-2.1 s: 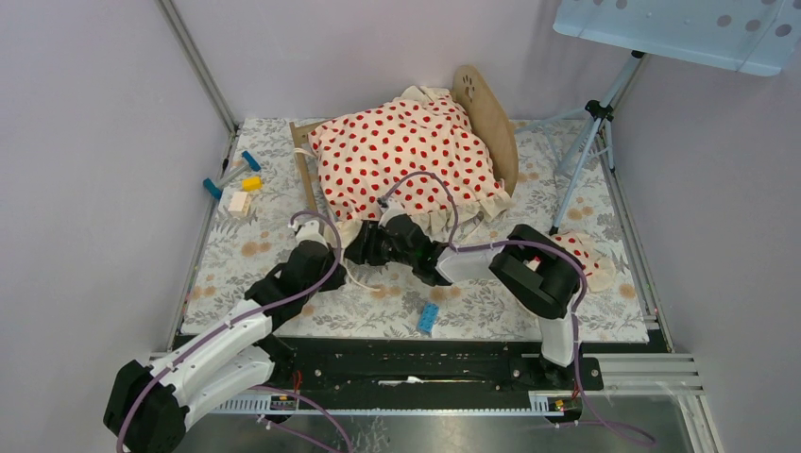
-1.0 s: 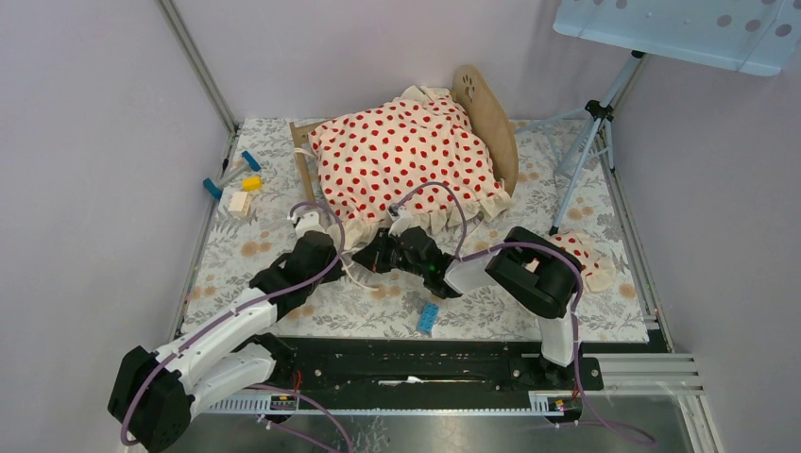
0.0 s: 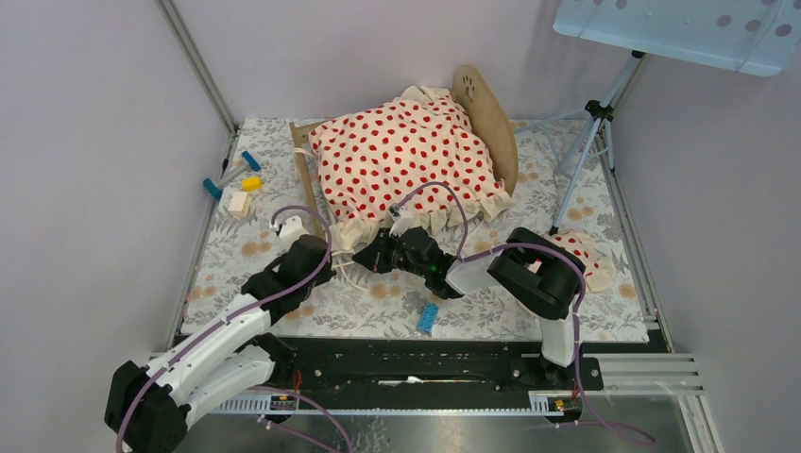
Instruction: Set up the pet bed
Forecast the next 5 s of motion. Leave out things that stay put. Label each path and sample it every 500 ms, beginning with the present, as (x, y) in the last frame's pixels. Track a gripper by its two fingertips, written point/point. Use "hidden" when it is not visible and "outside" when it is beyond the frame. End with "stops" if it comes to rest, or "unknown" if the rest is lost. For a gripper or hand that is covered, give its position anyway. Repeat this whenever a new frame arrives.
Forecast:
robot's left gripper: (326, 264)/(326, 263) (327, 268)/(327, 268) (329, 261)/(330, 261) (335, 255)/(336, 255) (345, 250)/(345, 250) (351, 253)/(351, 253) (356, 259)/(357, 259) (344, 267)/(345, 267) (344, 269)/(344, 269) (351, 273)/(351, 273) (352, 278)/(352, 278)

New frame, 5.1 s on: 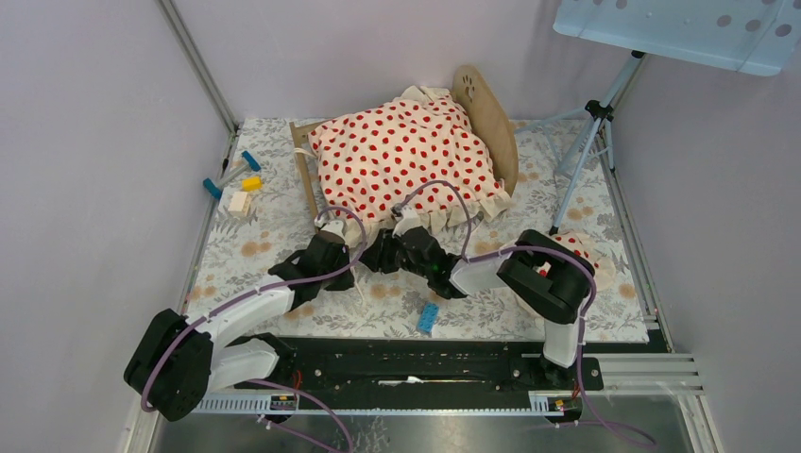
robot's right gripper: (359, 256)/(366, 255) (361, 255)/(372, 260) (356, 249)/(367, 259) (351, 251)/(360, 263) (347, 258)/(352, 264) (362, 264)/(362, 264) (361, 251)/(364, 253) (356, 250)/(363, 256) (353, 254)/(361, 261) (347, 254)/(354, 260) (341, 260)/(346, 264)

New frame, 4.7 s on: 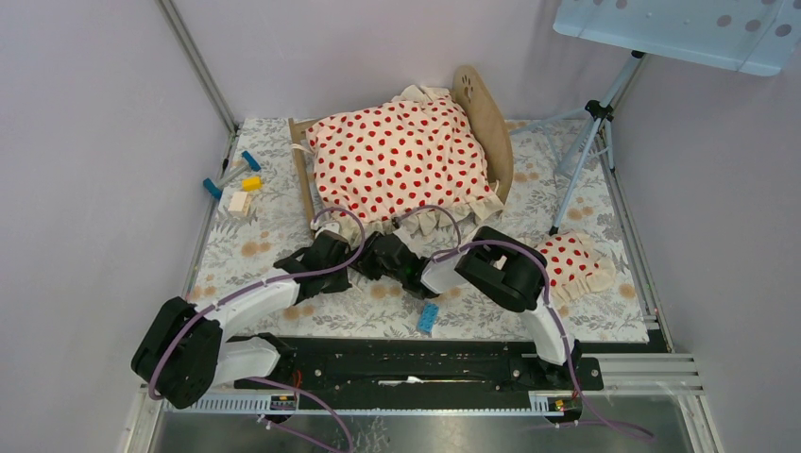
robot's left gripper: (345, 283)/(346, 283) (346, 283)/(346, 283) (342, 285)/(348, 284) (341, 279)/(359, 276) (349, 281)/(366, 279) (362, 276)/(362, 276) (339, 271)/(339, 271) (319, 256)/(320, 255) (300, 247)/(300, 246) stops
robot's right gripper: (343, 257)/(349, 262) (342, 264)/(343, 265) (358, 265)/(358, 265) (367, 264)/(367, 264) (367, 264)/(367, 264) (370, 265)/(370, 265) (382, 262)/(382, 262) (395, 255)/(395, 255) (405, 247)/(405, 247) (411, 241)/(411, 241) (414, 241)/(414, 241)

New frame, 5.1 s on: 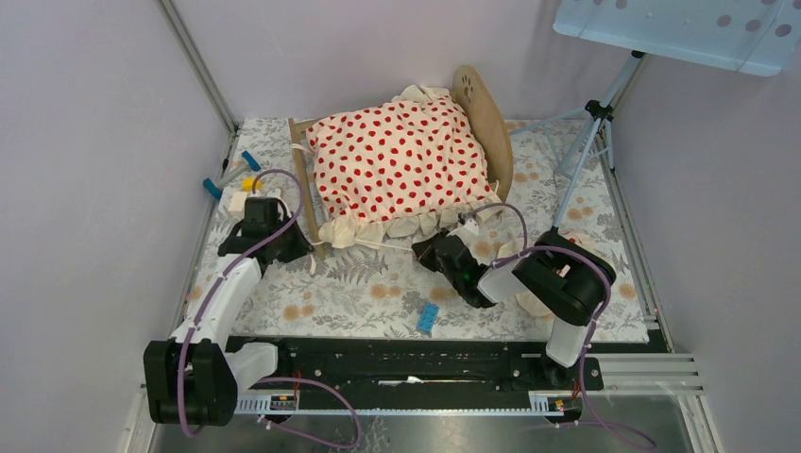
robot's left gripper: (310, 248)/(311, 248) (302, 249)/(319, 242) (341, 243)/(359, 241) (328, 238)/(349, 235) (322, 235)/(345, 232) (329, 233)/(352, 231) (325, 236)/(347, 236) (336, 237)/(336, 237) (356, 233)/(357, 233) (335, 254)/(353, 255) (299, 222)/(340, 216)
robot's right gripper: (415, 244)/(415, 244) (421, 247)/(437, 251) (443, 234)/(469, 238) (451, 224)/(477, 230) (446, 228)/(472, 233) (444, 228)/(469, 233) (443, 228)/(469, 234) (443, 228)/(469, 234) (444, 229)/(469, 235) (447, 230)/(473, 235) (486, 186)/(519, 193)

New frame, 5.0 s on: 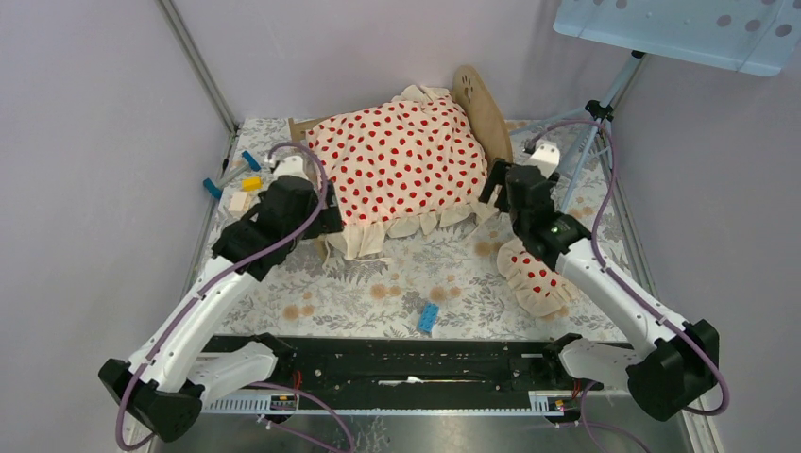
wooden pet bed frame: (403, 164) (403, 164) (402, 164) (389, 174) (372, 186) (363, 189) (358, 187) (368, 190) (387, 212) (393, 219) (393, 219)
large red-dotted ruffled cushion: (399, 168) (399, 168) (399, 168) (389, 179) (375, 193) (364, 196) (356, 195) (350, 190) (371, 196) (379, 199) (379, 199)
robot's left gripper: (297, 220)/(337, 214) (283, 217)/(322, 208) (291, 218)/(329, 211) (291, 210)/(329, 203) (341, 188)/(379, 189) (441, 165)/(479, 176) (455, 192)/(463, 196) (430, 214)/(436, 220) (378, 268)/(379, 276) (364, 218)/(385, 260) (322, 214)/(362, 224)
robot's right gripper: (489, 183)/(523, 191) (500, 146)/(534, 150) (498, 154)/(504, 154) (497, 200)/(501, 200) (439, 212)/(472, 215) (546, 197)/(580, 210) (543, 210)/(578, 220) (525, 215)/(561, 222) (505, 217)/(542, 220) (486, 189)/(525, 192) (451, 161)/(478, 162)

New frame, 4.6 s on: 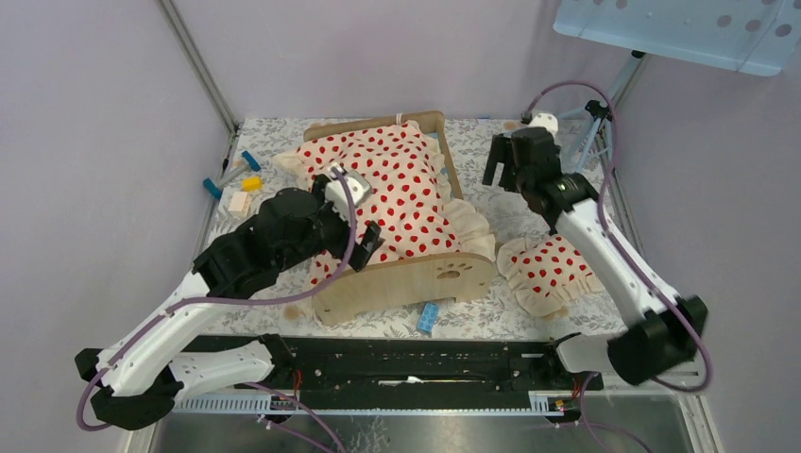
wooden pet bed frame: (393, 219) (393, 219) (393, 219) (386, 210) (389, 192) (380, 189) (379, 189) (399, 212) (403, 221) (370, 198) (365, 194)
large red-dotted ruffled cushion: (379, 199) (379, 199) (379, 199) (388, 193) (382, 181) (382, 179) (382, 179) (395, 199) (402, 215) (367, 188) (362, 184)
small red-dotted pillow: (556, 270) (556, 270) (556, 270) (556, 270) (556, 270) (556, 270) (556, 270) (558, 271) (572, 280) stops
small blue block: (428, 318) (428, 318) (428, 318) (427, 319) (419, 332) stops
robot's left gripper: (350, 209)/(383, 240) (306, 217)/(345, 223) (303, 224)/(343, 227) (291, 222)/(332, 222) (287, 220)/(331, 213) (289, 224)/(332, 211) (288, 220)/(322, 209) (290, 215)/(295, 214) (297, 206)/(301, 206) (255, 202)/(270, 197) (258, 200)/(270, 196)
robot's right gripper: (488, 172)/(524, 177) (445, 161)/(470, 162) (447, 164)/(451, 164) (461, 171)/(464, 172) (465, 194)/(470, 200) (452, 180)/(473, 195) (493, 163)/(523, 173) (486, 186)/(516, 193) (485, 195)/(515, 199) (490, 200)/(518, 204) (478, 195)/(506, 194)

